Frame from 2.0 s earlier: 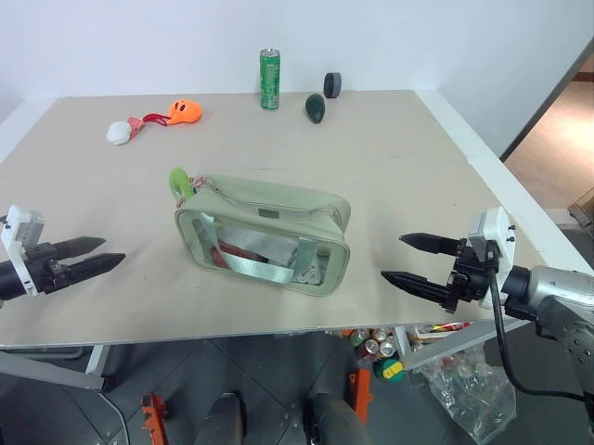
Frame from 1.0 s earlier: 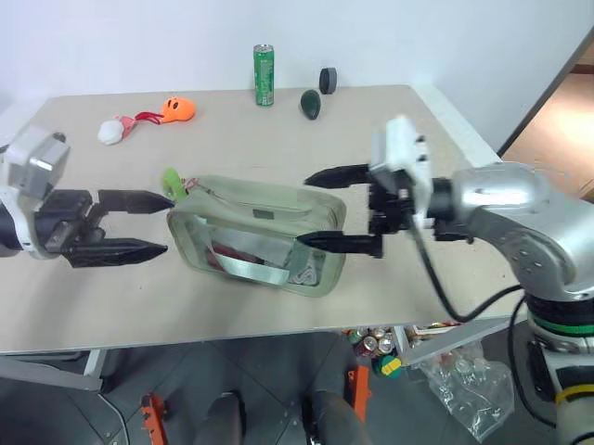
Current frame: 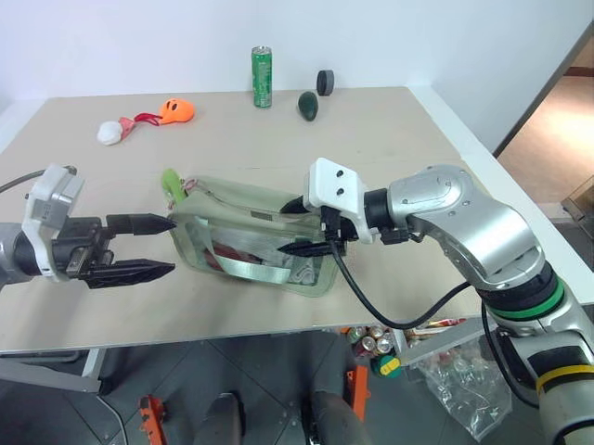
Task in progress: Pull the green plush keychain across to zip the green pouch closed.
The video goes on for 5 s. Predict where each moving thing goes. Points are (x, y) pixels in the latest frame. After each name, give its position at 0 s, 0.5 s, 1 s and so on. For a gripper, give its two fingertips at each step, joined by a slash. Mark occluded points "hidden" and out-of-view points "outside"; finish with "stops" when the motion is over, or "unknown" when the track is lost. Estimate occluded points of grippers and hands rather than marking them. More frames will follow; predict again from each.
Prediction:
green pouch with clear window: (256, 236) (251, 237) (254, 237) (279, 182) (261, 206) (267, 204) stops
green plush keychain: (173, 186) (168, 187) (171, 187) (192, 148) (170, 182) (182, 173) stops
left gripper: (177, 224)/(176, 266) (174, 215)/(174, 256) (177, 212)/(176, 251) (177, 207)/(177, 243) (166, 200)/(166, 234) (168, 198)/(169, 230) (174, 193)/(175, 224) (181, 172)/(187, 201) (191, 167)/(201, 194) (188, 170)/(201, 190) (179, 179)/(196, 192)
right gripper: (279, 210)/(277, 249) (282, 221)/(277, 235) (287, 215)/(281, 229) (303, 164)/(299, 176) (286, 183)/(284, 193) (302, 159)/(301, 198) (361, 155)/(355, 196) (351, 175)/(342, 207) (338, 188)/(332, 202) (336, 192)/(330, 202) (335, 193)/(329, 203)

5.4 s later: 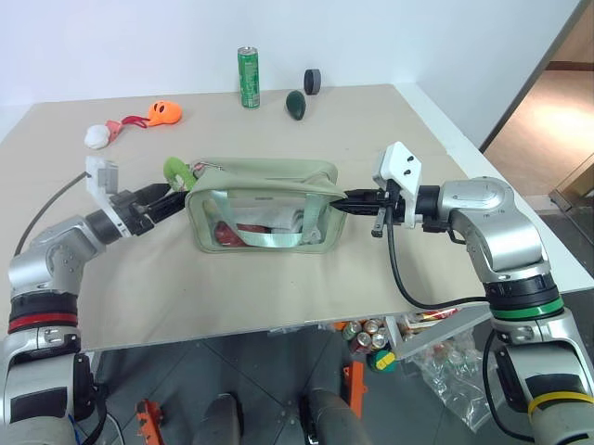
green plush keychain: (179, 173) (179, 168) (181, 160) (228, 139) (222, 151) (241, 167) (241, 167) (240, 169) (239, 171) (240, 171) (244, 171)
left gripper: (172, 186)/(191, 193) (177, 182)/(189, 187) (179, 173)/(182, 177) (218, 146)/(222, 151) (215, 150)/(221, 160) (187, 151)/(198, 163) (173, 211)/(181, 224) (187, 205)/(194, 213) (199, 200)/(204, 204) stops
right gripper: (335, 194)/(329, 204) (335, 194)/(329, 204) (336, 195)/(329, 205) (334, 194)/(328, 203) (334, 193)/(328, 203) (332, 193)/(326, 202) (331, 193)/(325, 202) (331, 193)/(325, 203) (334, 194)/(324, 210) (373, 140)/(353, 184) (252, 126)/(240, 187)

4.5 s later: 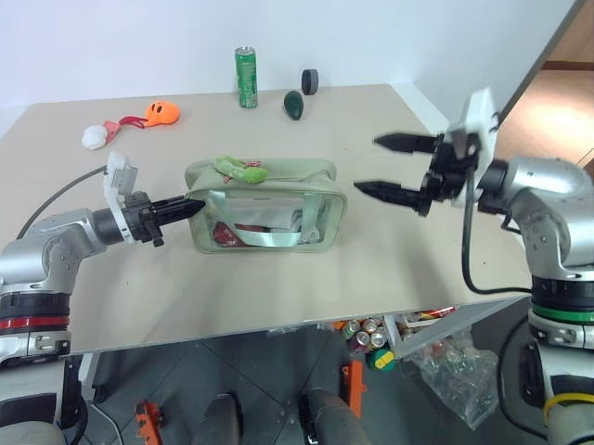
green pouch with clear window: (265, 205) (269, 205) (269, 205) (269, 205) (271, 204) (279, 202) (303, 194) (303, 199) stops
green plush keychain: (240, 171) (244, 171) (244, 171) (243, 167) (254, 164) (353, 148) (401, 173) (384, 183) (383, 180) (381, 177) (380, 175)
left gripper: (200, 199)/(206, 203) (203, 199)/(209, 203) (204, 199)/(210, 203) (204, 199)/(210, 203) (206, 199)/(211, 203) (211, 199)/(217, 203) (216, 203)/(219, 207) (217, 197)/(222, 202) (218, 187)/(226, 194) (214, 183)/(220, 190) (218, 188)/(220, 197)
right gripper: (373, 140)/(353, 184) (252, 126)/(240, 187) (251, 144)/(239, 197) (248, 164)/(243, 175) (264, 159)/(259, 169) (362, 142)/(358, 151) (412, 171)/(409, 178) (392, 182)/(389, 190) (389, 180)/(387, 189) (386, 178)/(385, 186) (385, 176)/(384, 184)

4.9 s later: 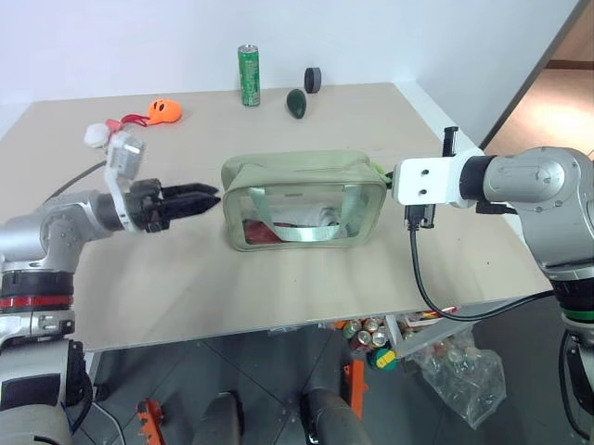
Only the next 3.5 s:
green pouch with clear window: (303, 200) (302, 200) (302, 200) (300, 200) (299, 201) (299, 205) (301, 210) (299, 211)
green plush keychain: (381, 175) (379, 175) (378, 175) (378, 174) (378, 173) (408, 175) (390, 225) (374, 239)
left gripper: (219, 190)/(222, 199) (212, 179)/(214, 189) (212, 188)/(216, 196) (230, 191)/(236, 202) (234, 195)/(239, 198) stops
right gripper: (385, 176)/(384, 184) (384, 176)/(383, 184) (382, 175)/(381, 184) (381, 174)/(380, 183) (381, 174)/(380, 183) (419, 174)/(416, 182) (389, 222)/(387, 229) (372, 235)/(370, 242)

